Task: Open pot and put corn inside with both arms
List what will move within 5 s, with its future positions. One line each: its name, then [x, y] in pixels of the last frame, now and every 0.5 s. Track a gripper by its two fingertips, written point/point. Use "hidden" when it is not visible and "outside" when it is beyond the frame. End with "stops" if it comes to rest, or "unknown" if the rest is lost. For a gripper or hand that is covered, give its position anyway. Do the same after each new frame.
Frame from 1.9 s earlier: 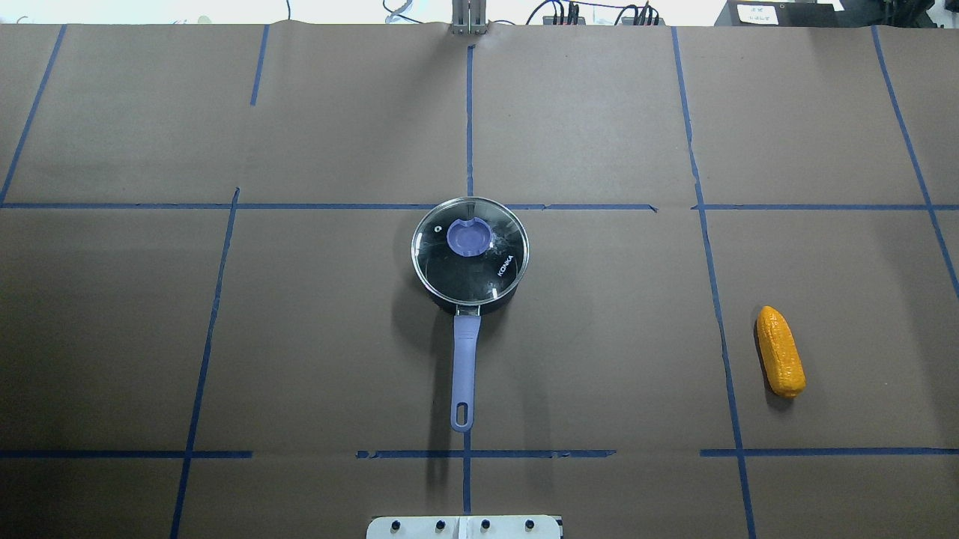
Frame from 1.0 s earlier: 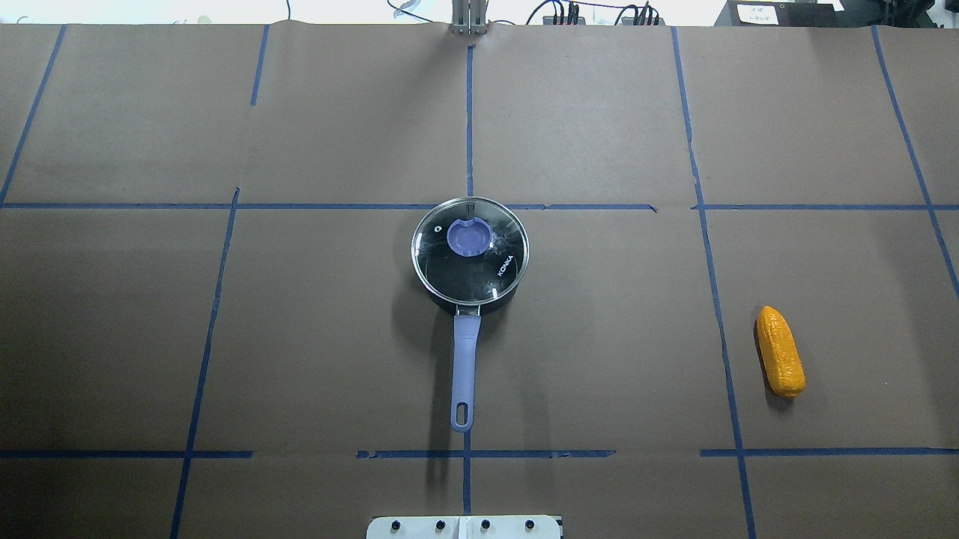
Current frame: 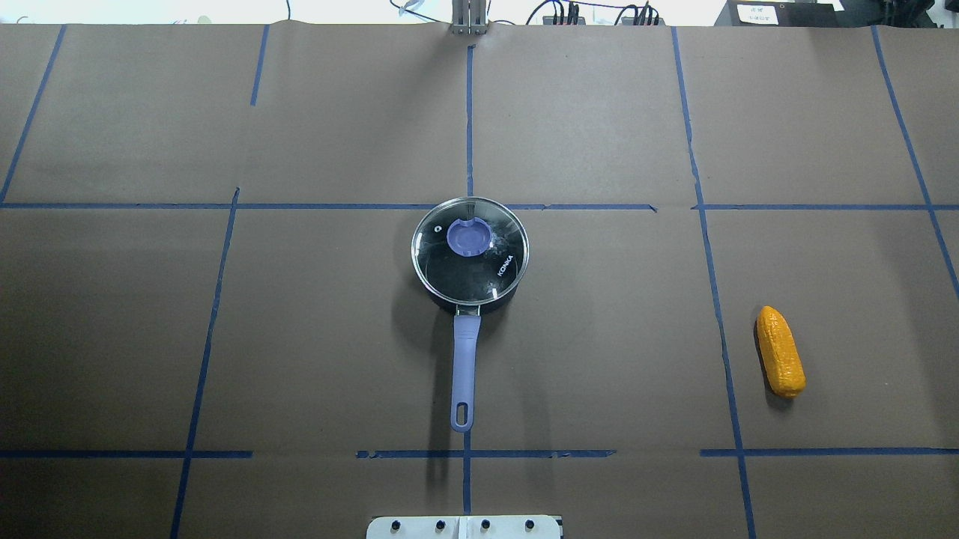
robot's left gripper: outside outside/[13, 219] [93, 223]/[166, 229] [216, 233]/[291, 241] [343, 211]/[415, 214] [430, 205]/[496, 206] [444, 213]/[506, 212] [440, 215]/[502, 215] [439, 224]/[500, 223] [436, 235]/[497, 235] [438, 238]/[497, 238]

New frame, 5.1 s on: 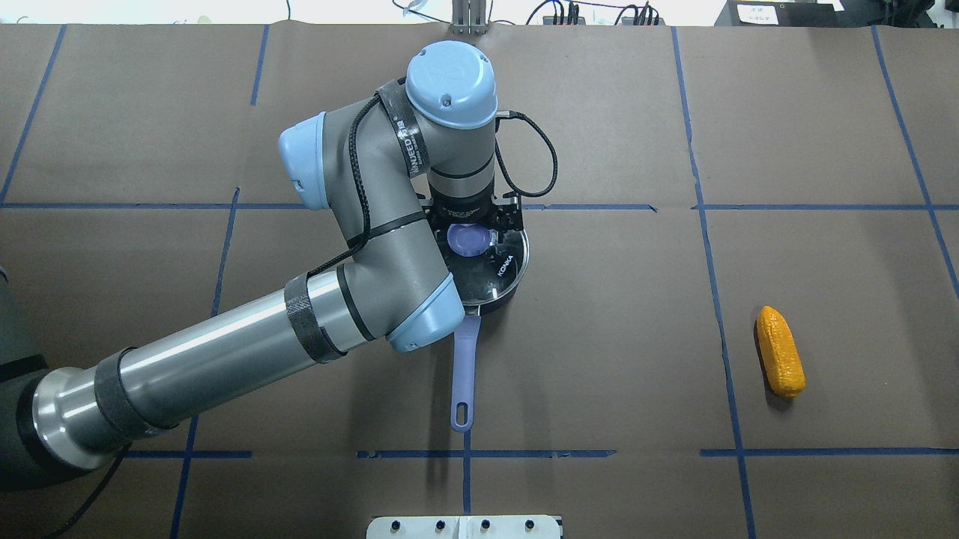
glass lid with blue knob: [470, 250] [471, 250] [473, 249] [471, 246] [411, 249] [372, 262] [338, 276] [321, 294] [309, 299] [302, 304] [300, 304]
robot's left gripper: [438, 239]/[498, 239] [443, 240]/[496, 239] [450, 239]/[493, 238] [445, 236]/[490, 234] [387, 238]/[434, 236] [302, 237]/[349, 239] [290, 256]/[335, 258] [296, 283]/[338, 283] [281, 292]/[321, 292] [276, 295]/[316, 295] [274, 295]/[314, 295]

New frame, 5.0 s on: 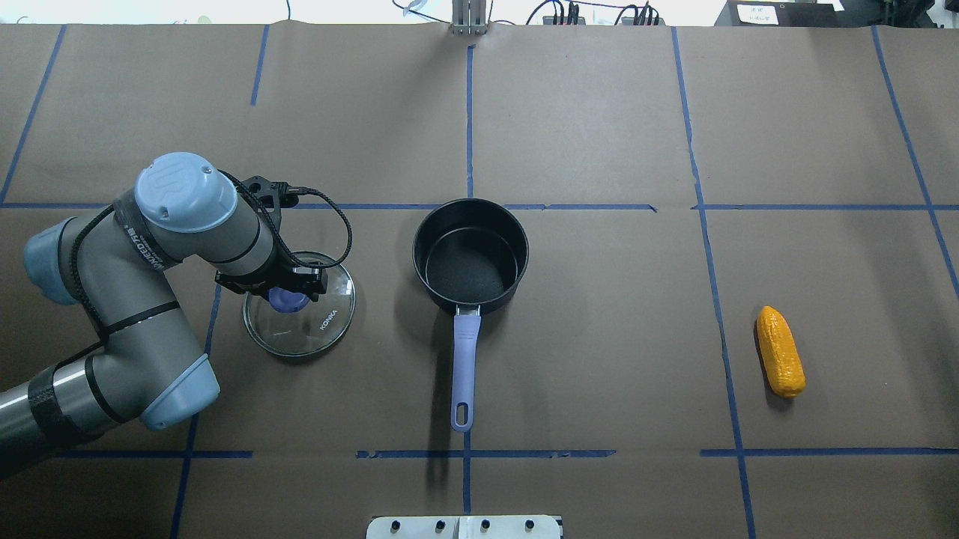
yellow corn cob: [779, 352] [779, 352] [779, 352] [779, 352] [779, 352] [779, 352] [779, 352] [779, 352] [778, 352] [775, 349] [769, 332]
robot's left gripper: [274, 295]/[314, 295] [262, 296]/[315, 296] [259, 287]/[316, 287] [252, 275]/[310, 273] [234, 264]/[295, 259] [220, 247]/[283, 241] [190, 223]/[256, 218] [167, 203]/[234, 198] [146, 184]/[213, 180] [108, 185]/[175, 181] [16, 166]/[85, 170]
robot's right gripper: outside outside outside [894, 194]/[949, 198] [801, 218]/[853, 227] [761, 259]/[813, 267] [746, 313]/[800, 317] [748, 340]/[802, 342] [750, 350]/[793, 351] [759, 348]/[781, 348] [761, 330]/[785, 331]

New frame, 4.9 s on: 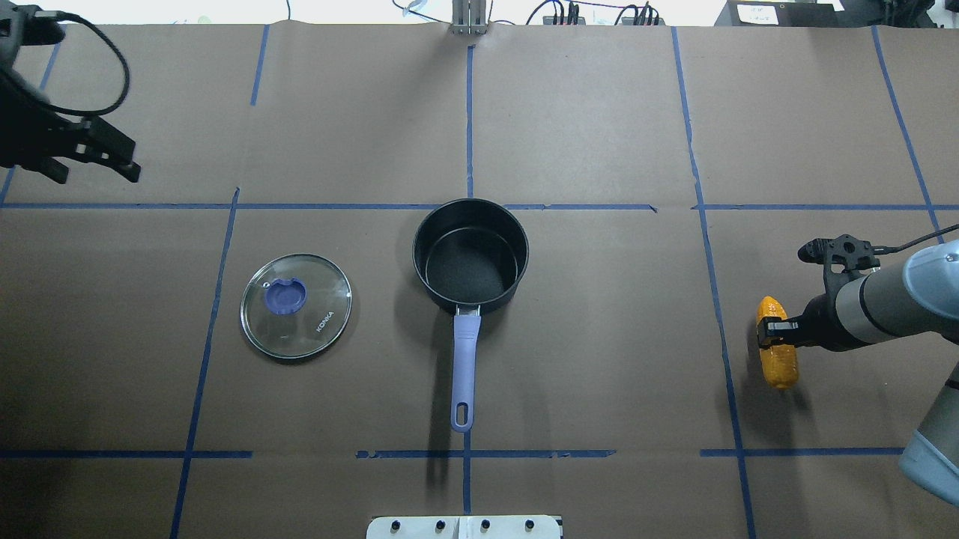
yellow corn cob: [776, 343] [751, 305] [662, 262] [572, 238] [489, 241] [463, 253] [471, 264] stops
robot's left gripper: [39, 170]/[107, 172] outside/[37, 174] outside outside outside outside outside outside outside outside outside
robot's right gripper: [761, 336]/[784, 337] [736, 300]/[760, 301] [632, 247]/[658, 249] [514, 231]/[540, 234] [454, 235]/[480, 237] [449, 247]/[473, 248] [442, 248]/[494, 251] [490, 216]/[555, 219] [632, 164]/[697, 160] [769, 150]/[831, 138] [860, 166]/[914, 153]

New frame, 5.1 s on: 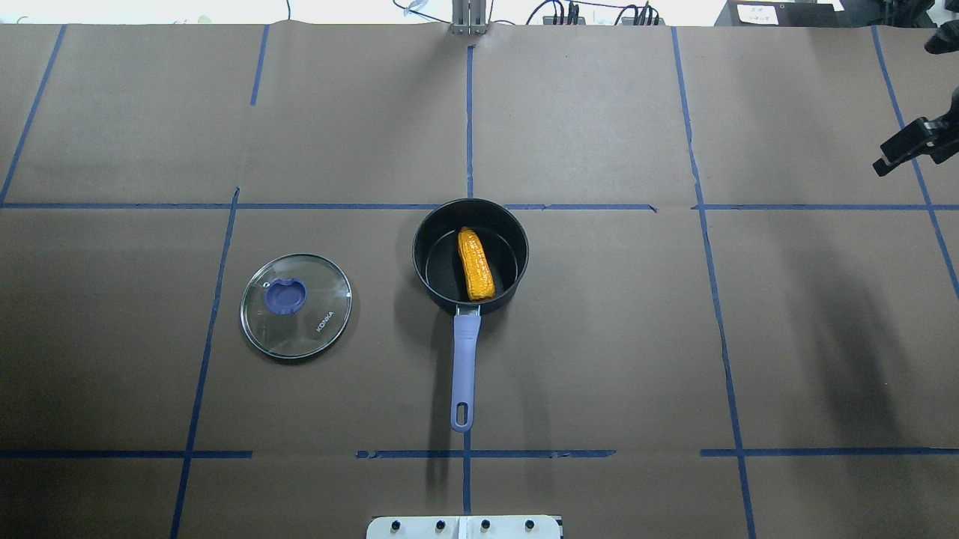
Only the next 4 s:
robot's right gripper: [876, 171]/[928, 159] [957, 188]/outside outside outside outside outside stops

